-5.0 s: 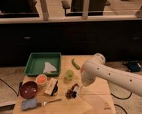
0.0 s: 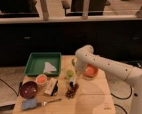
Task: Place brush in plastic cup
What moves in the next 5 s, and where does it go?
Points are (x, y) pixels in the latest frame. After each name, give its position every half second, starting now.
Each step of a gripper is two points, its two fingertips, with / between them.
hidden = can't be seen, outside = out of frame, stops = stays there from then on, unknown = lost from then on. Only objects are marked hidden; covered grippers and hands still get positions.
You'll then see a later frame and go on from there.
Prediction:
white dish brush with black bristles: (74, 79) (74, 79) (74, 78) (75, 78) (75, 77) (74, 77) (72, 77) (71, 76) (69, 76) (68, 76) (67, 76)
robot's right gripper: (78, 76)/(77, 76) (79, 76)/(77, 75) (80, 76)/(77, 74) (80, 75)/(77, 74) (80, 74)/(79, 73) (78, 73)/(77, 73) (76, 73)/(75, 73) (74, 73)/(73, 72) (73, 72)/(72, 72) (71, 72)/(70, 72) (70, 73)/(69, 72)

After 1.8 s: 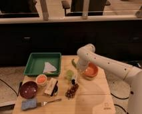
white dish brush with black bristles: (75, 77) (74, 77) (73, 77) (71, 76) (70, 76) (69, 76) (68, 76) (67, 76) (67, 76) (68, 77) (68, 78)
robot's right gripper: (81, 75)/(78, 73) (78, 73)/(77, 73) (77, 73)/(76, 73) (75, 73)/(74, 73) (73, 73)/(72, 72) (72, 72)/(71, 72) (71, 72)/(70, 72) (72, 73)/(68, 73) (76, 74)/(64, 71) (77, 74)/(63, 71) (77, 74)/(63, 71)

